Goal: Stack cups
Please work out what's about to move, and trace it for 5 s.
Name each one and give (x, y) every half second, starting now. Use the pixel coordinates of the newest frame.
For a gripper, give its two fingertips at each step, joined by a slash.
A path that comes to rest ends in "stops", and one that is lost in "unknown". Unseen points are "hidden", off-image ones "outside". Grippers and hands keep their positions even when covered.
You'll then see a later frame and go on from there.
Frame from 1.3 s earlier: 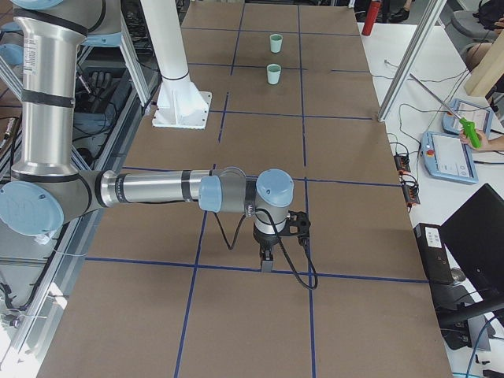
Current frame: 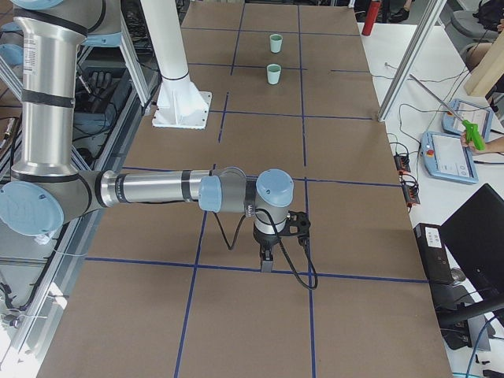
pale green cup: (276, 43) (276, 43) (276, 43) (276, 43) (276, 39) (276, 35) (276, 31) (278, 33) (277, 45) (276, 56) (275, 59)
right gripper: outside outside outside (275, 38)/(276, 34) (275, 34)/(275, 31) (275, 30)/(275, 27) (275, 27)/(275, 24) (277, 28)/(278, 26) (276, 40)/(276, 38) (275, 51)/(275, 48) (273, 54)/(274, 51)

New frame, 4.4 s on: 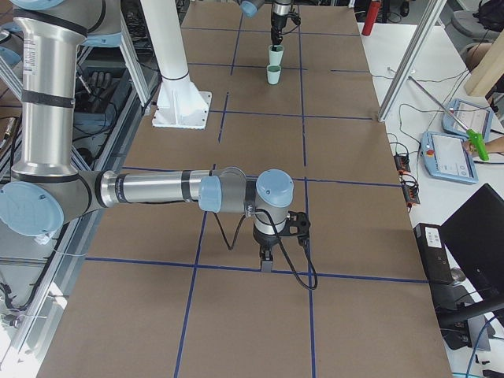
pale green cup: (276, 55) (275, 58) (275, 63) (274, 67) stops

